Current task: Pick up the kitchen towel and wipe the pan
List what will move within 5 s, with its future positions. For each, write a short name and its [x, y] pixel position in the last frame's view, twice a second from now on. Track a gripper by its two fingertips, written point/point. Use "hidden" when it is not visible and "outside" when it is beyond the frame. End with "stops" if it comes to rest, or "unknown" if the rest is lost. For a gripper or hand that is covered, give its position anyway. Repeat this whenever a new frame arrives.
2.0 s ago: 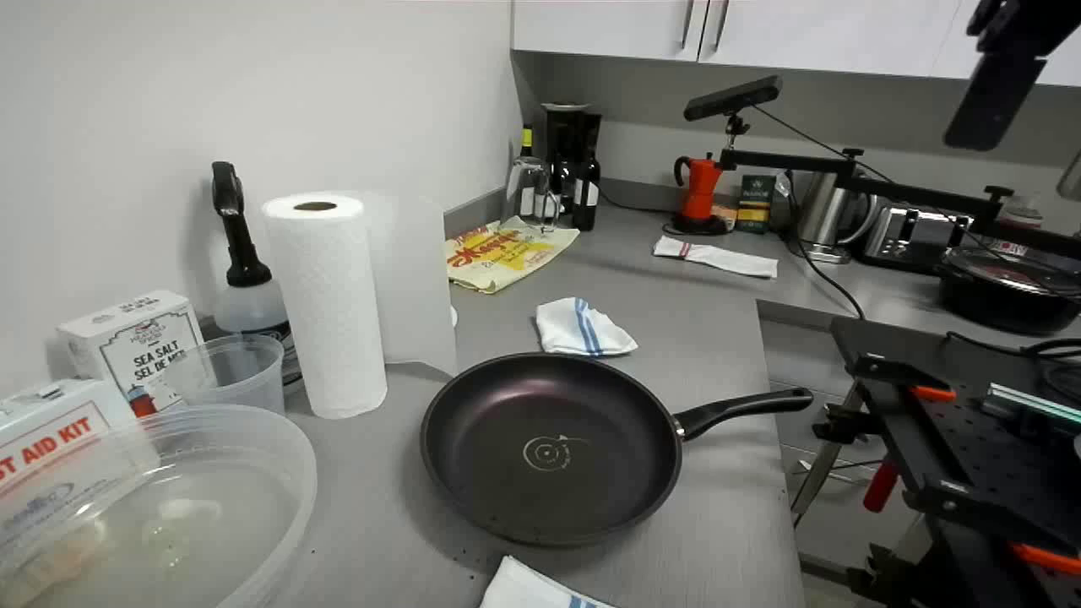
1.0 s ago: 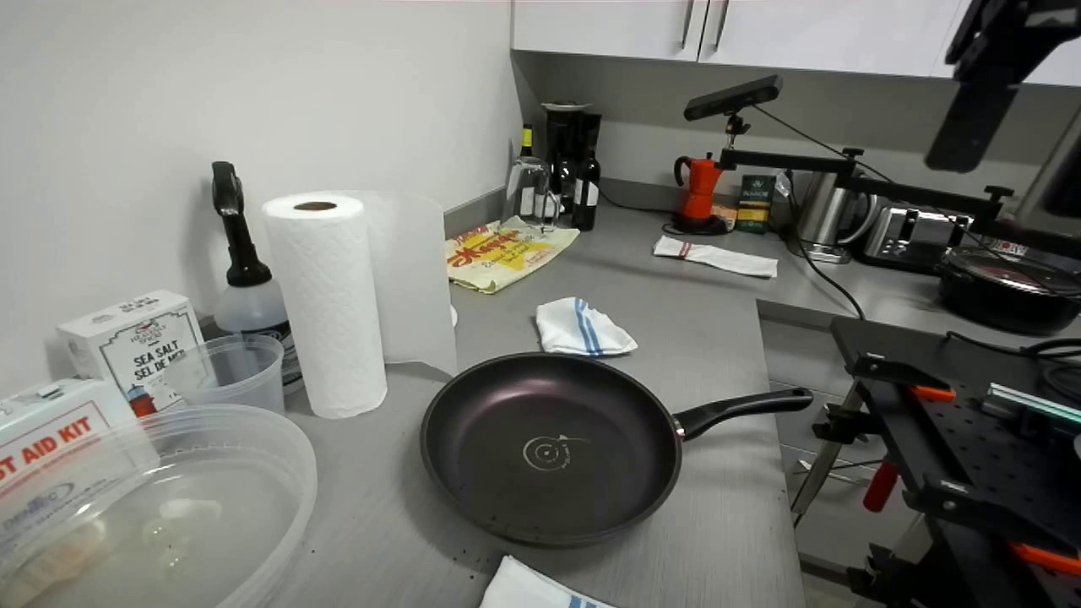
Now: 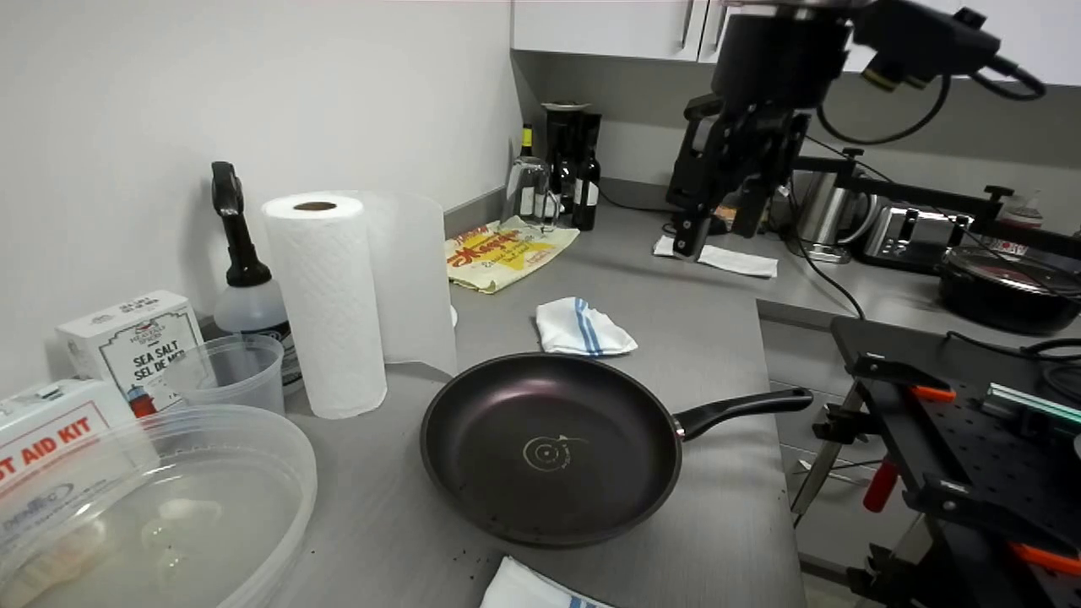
gripper: [736, 234]/[682, 257] [688, 245]/[629, 261] [639, 239]/[580, 248] [641, 230]/[587, 239] [640, 228]/[592, 240] [646, 231]/[602, 242] [646, 232]/[602, 243] [647, 239]/[604, 251] [639, 255]/[595, 266] [625, 273]/[583, 281] [613, 288]/[572, 295]

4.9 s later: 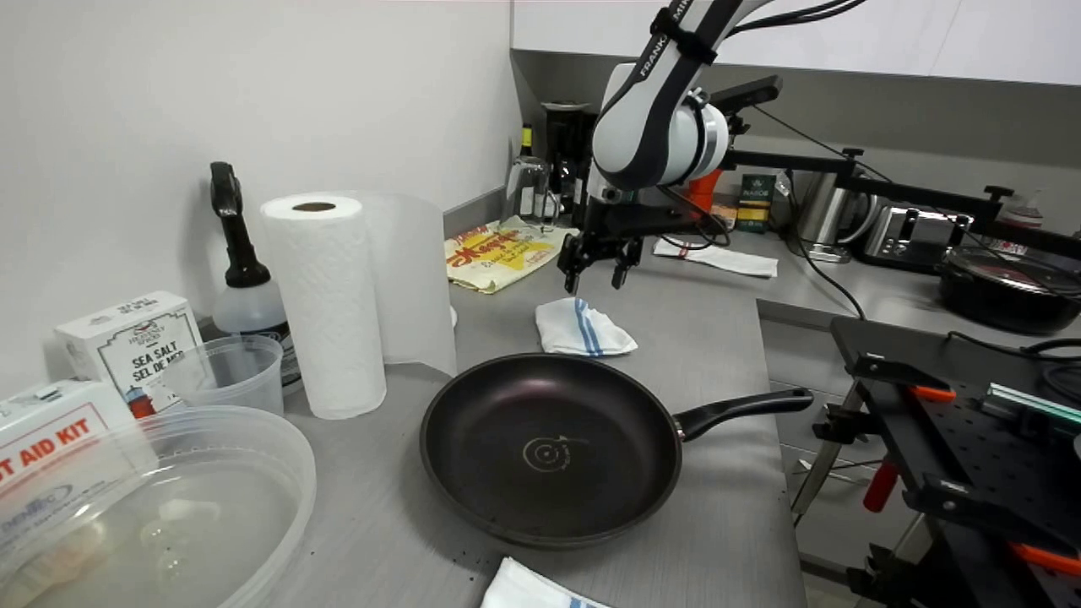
white towel with blue stripes: [583, 329] [583, 329] [583, 329] [583, 329] [583, 329] [583, 329] [583, 329] [571, 311] [547, 275] [534, 274] [536, 312]
gripper: [614, 287]/[573, 294] [609, 298]/[568, 305] [604, 309]/[564, 317] [603, 319]/[563, 328] [598, 327]/[563, 334] [584, 331]/[572, 334] [580, 331]/[575, 332] [572, 312]/[565, 312] [548, 264]/[542, 264] [532, 264]/[525, 265] [534, 299]/[526, 300]

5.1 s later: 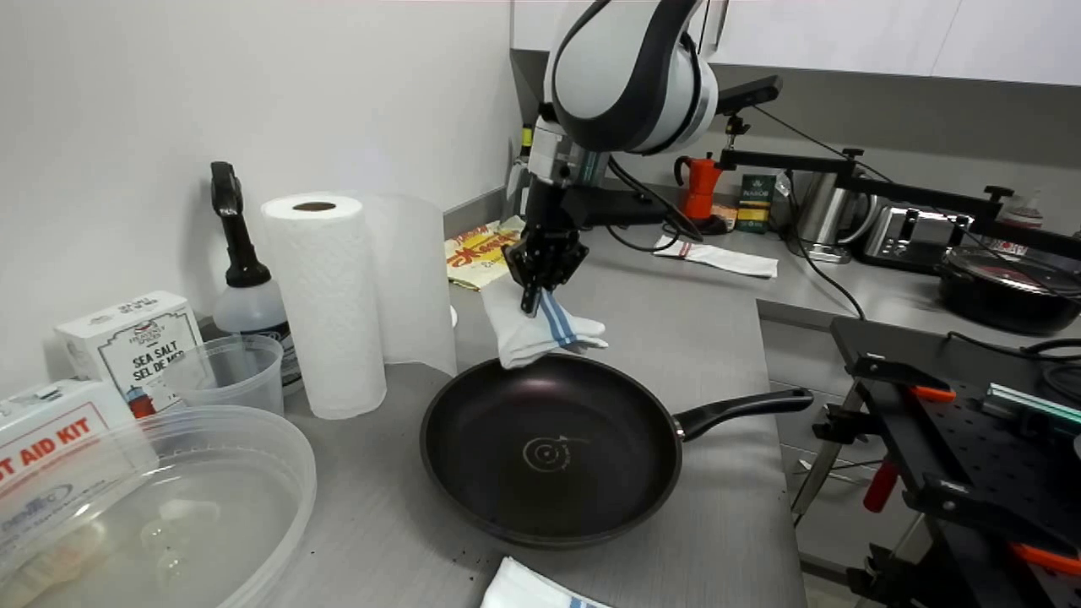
white towel with blue stripes: [537, 324] [555, 392] [560, 443] [559, 477] [555, 490] [553, 496] [552, 499] [551, 501] [554, 499] [556, 486] [553, 456]
gripper: [537, 313]/[529, 314] [551, 378]/[544, 381] [556, 431]/[549, 437] [558, 459]/[550, 465] [554, 477]/[547, 482] [551, 484]/[544, 489] [547, 509]/[540, 514] [548, 514]/[540, 519] [557, 513]/[549, 518] [560, 502]/[554, 507] [546, 466]/[540, 471]

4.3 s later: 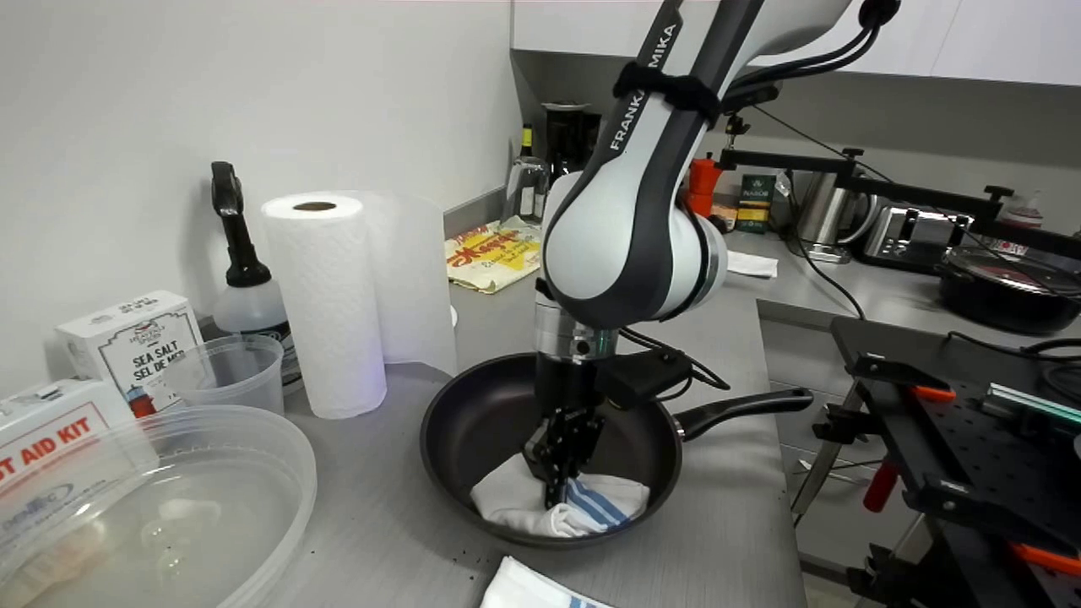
white towel with blue stripes: [557, 497] [554, 466] [550, 436] [545, 409] [537, 392] [533, 377] [533, 366] [542, 324] [562, 266] [577, 278] [593, 289]
gripper: [563, 507]/[556, 512] [550, 482]/[544, 487] [545, 433]/[540, 438] [548, 408]/[543, 413] [540, 387]/[535, 392] [536, 365]/[531, 371] [537, 362]/[532, 368] [541, 311]/[537, 316] [572, 247]/[568, 250] [601, 244]/[597, 246] [602, 274]/[597, 276]

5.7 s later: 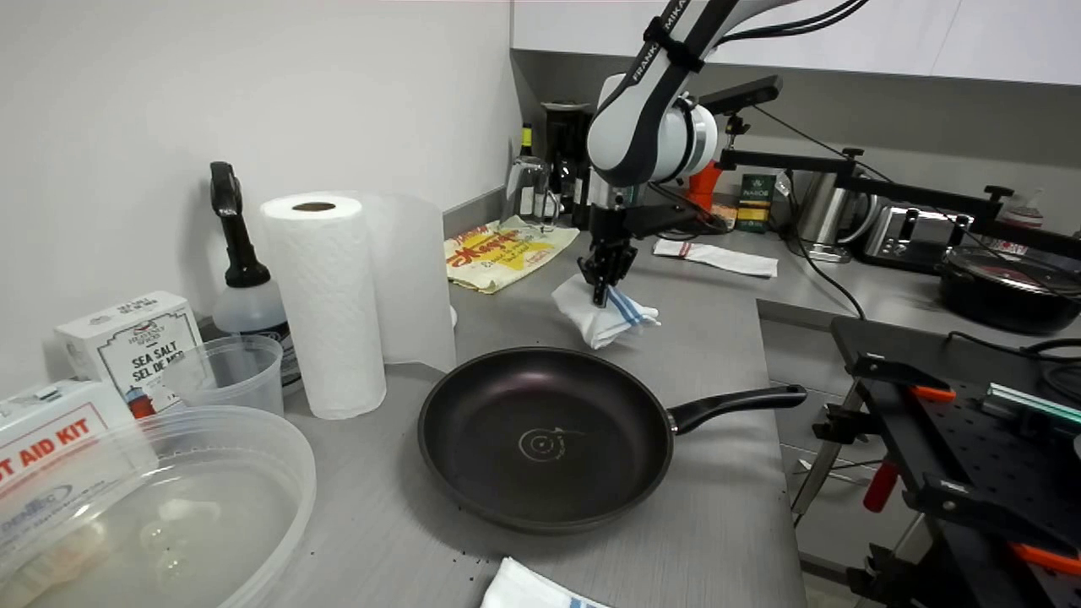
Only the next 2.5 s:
white towel with blue stripes: [603, 311] [601, 318] [598, 326] [596, 334] stops
gripper: [606, 303]/[601, 305] [604, 311]/[600, 313] [608, 310]/[594, 316] [616, 302]/[585, 315] [609, 285]/[577, 300] [619, 248]/[589, 264]

